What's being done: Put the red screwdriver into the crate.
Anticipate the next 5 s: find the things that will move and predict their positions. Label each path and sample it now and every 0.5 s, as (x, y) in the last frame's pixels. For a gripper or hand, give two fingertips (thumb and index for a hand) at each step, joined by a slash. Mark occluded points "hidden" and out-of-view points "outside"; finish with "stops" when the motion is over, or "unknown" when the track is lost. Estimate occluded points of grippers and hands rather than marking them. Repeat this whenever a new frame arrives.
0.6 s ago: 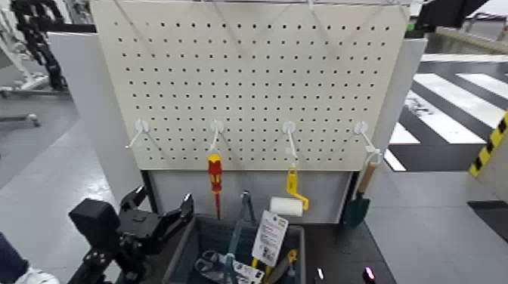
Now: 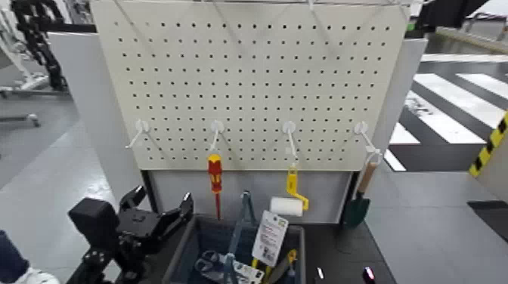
red and yellow screwdriver: (216, 182) (216, 182) (216, 182) (216, 182) (216, 182) (217, 182) (218, 182) (219, 182) (212, 184) (207, 196) (209, 216)
robot's left gripper: (144, 192)/(190, 199) (155, 194)/(197, 202) (171, 187)/(207, 201) (187, 179)/(217, 197) (202, 173)/(227, 191) (216, 174)/(229, 184) (222, 178)/(227, 181) (225, 177)/(230, 181) (220, 180)/(225, 183) (211, 192)/(216, 195) (216, 216)/(221, 218)

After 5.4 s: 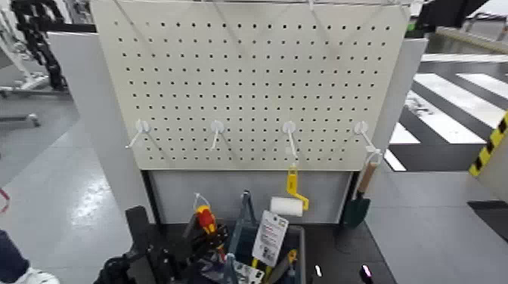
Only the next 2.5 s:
red and yellow screwdriver: (212, 231) (217, 236) (224, 241) (228, 232) (214, 246) (211, 260)
human hand: outside outside outside outside (6, 165)/(2, 178) (32, 161)/(21, 169)
robot's left gripper: (221, 230)/(225, 231) (227, 238)/(231, 239) (219, 237)/(234, 240) (203, 228)/(224, 234) (171, 207)/(205, 217) (149, 236)/(193, 243)

